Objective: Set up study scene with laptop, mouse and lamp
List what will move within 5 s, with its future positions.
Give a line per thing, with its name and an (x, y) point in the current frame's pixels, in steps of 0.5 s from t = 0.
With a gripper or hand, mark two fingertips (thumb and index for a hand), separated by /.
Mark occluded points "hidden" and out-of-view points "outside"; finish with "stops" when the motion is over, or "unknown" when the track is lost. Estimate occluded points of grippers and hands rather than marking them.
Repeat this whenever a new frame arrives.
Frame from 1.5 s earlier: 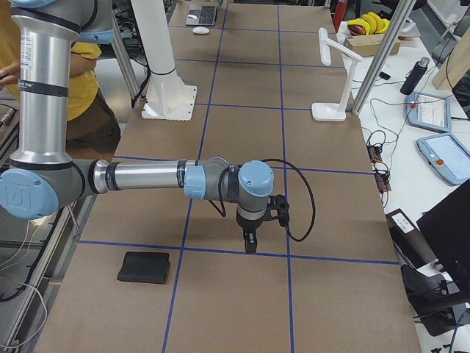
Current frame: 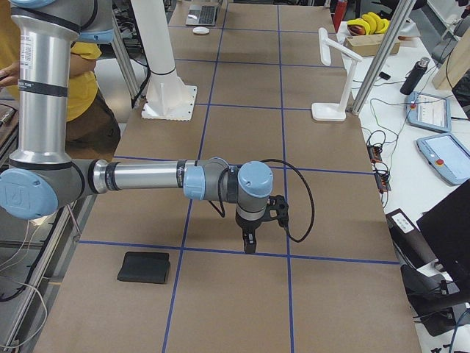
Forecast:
grey laptop: (204, 14) (204, 14) (204, 14) (204, 14) (206, 14) (211, 13) (222, 11) (240, 16) (260, 24) (265, 39) (267, 56)
robot's left gripper: outside outside outside outside outside outside outside outside outside outside (281, 17)/(282, 17)

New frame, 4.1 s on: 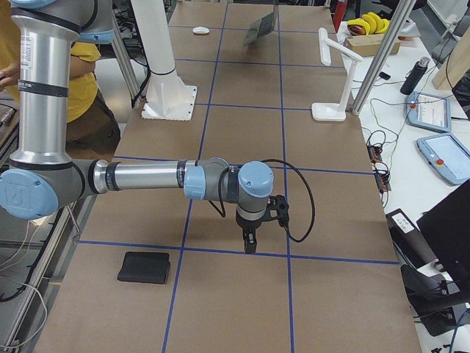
grey laptop: (264, 25) (266, 42) (267, 58) (270, 73) (275, 80) (280, 88) stops
robot's left gripper: outside outside (281, 21)/(282, 20) (285, 37)/(286, 37) (291, 51)/(292, 50) (297, 61)/(297, 61) (296, 65)/(296, 65) (293, 65)/(299, 64) (279, 55)/(295, 52) (267, 41)/(282, 40) (259, 32)/(271, 34)

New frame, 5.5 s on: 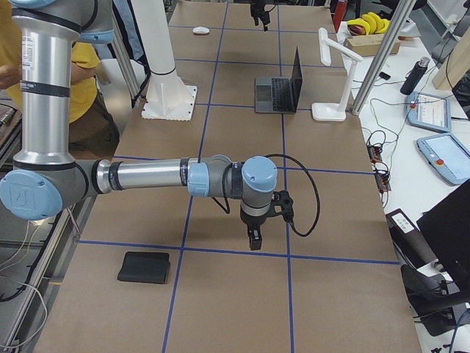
human hand on the left: (1, 72)/(0, 84) outside outside outside outside outside outside outside outside (21, 203)/(26, 211) outside
robot's left gripper: (257, 28)/(264, 33) (254, 23)/(257, 31) (259, 11)/(258, 18) (262, 2)/(259, 9) (259, 1)/(257, 8) outside/(257, 6) outside/(258, 3) stops
robot's right gripper: (249, 220)/(253, 246) (253, 217)/(257, 243) (247, 217)/(251, 243) (235, 219)/(231, 245) (232, 234)/(219, 257) (232, 234)/(217, 258) (229, 240)/(213, 264) (225, 243)/(208, 266) (218, 247)/(193, 262) (203, 253)/(177, 260) (191, 261)/(167, 260)

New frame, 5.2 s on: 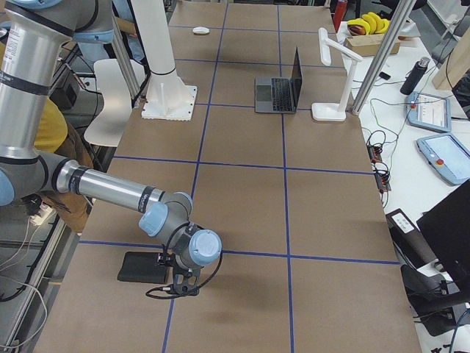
black mouse pad: (144, 267) (144, 267) (144, 267) (144, 267) (144, 267) (149, 263) (164, 254) (178, 244) (209, 223) (248, 195) (252, 176)
human hand on the left: outside outside (82, 135)/(84, 145) (81, 142)/(82, 153) (79, 150)/(81, 161) (79, 155)/(79, 166) outside outside outside (87, 152)/(84, 164) (78, 106)/(73, 106)
robot's right gripper: (186, 266)/(162, 263) (173, 274)/(152, 271) (168, 277)/(147, 274) (167, 277)/(147, 274) (168, 276)/(149, 272) (164, 274)/(153, 273) (164, 268)/(164, 268) (181, 247)/(181, 247) (221, 217)/(221, 217) (253, 177)/(252, 177) (261, 142)/(261, 142)

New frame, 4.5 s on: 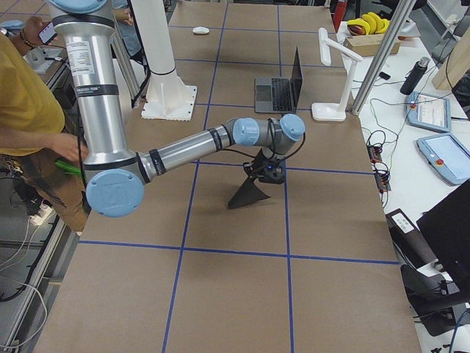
black mouse pad: (248, 195) (252, 176) (255, 157) (258, 150) (263, 152) (268, 150) (272, 147) (270, 142) (268, 137) stops
human hand on the left: (87, 152)/(84, 164) (78, 106)/(74, 106) (69, 60)/(63, 49) (64, 39)/(58, 22) (63, 39)/(57, 21) (63, 39)/(58, 22) (62, 37)/(59, 23) (54, 34)/(59, 24) (45, 30)/(60, 25) (41, 28)/(60, 26) (40, 28)/(59, 26)
robot's right gripper: (252, 177)/(252, 177) (261, 142)/(261, 142) (258, 129)/(258, 129) (262, 128)/(262, 128) (274, 138)/(274, 138) (285, 142)/(285, 142) (283, 132)/(283, 132) (280, 124)/(280, 124) (281, 123)/(279, 123) (286, 116)/(273, 118) (287, 118)/(271, 126)

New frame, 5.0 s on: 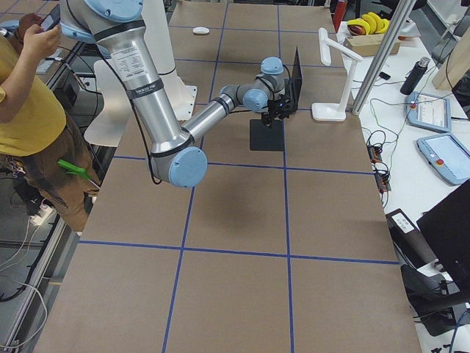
robot's left gripper: outside outside outside outside/(246, 1) outside/(234, 5) (226, 0)/(224, 7) (222, 2)/(221, 7) (220, 10)/(220, 16) (217, 10)/(217, 16) (214, 13)/(214, 19) (211, 16)/(210, 22)
robot's right gripper: (287, 118)/(271, 127) (285, 134)/(276, 148) (279, 170)/(277, 189) (262, 198)/(263, 220) (256, 204)/(257, 226) stops

